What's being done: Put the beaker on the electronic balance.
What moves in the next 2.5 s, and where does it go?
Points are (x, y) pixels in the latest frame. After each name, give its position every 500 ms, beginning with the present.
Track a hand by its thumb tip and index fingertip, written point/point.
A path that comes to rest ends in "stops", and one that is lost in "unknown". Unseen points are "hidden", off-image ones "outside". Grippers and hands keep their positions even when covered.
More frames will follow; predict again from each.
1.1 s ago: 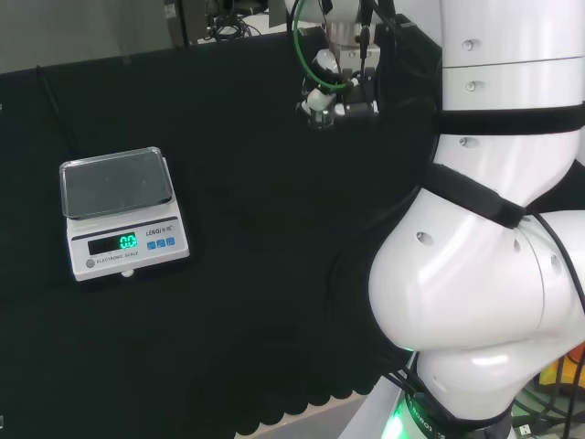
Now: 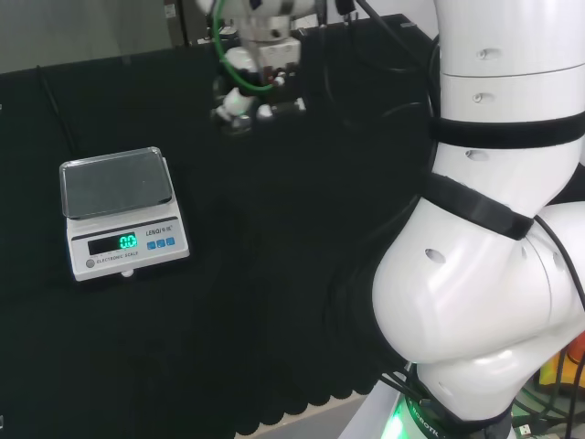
clear glass beaker: (233, 106) (195, 125) (156, 144) (118, 163) stops
five-fingered robot hand: (218, 117)/(218, 87) (180, 138)/(178, 102) (143, 160)/(137, 118) (105, 181)/(97, 134) (101, 177)/(92, 127) (98, 174)/(87, 121)

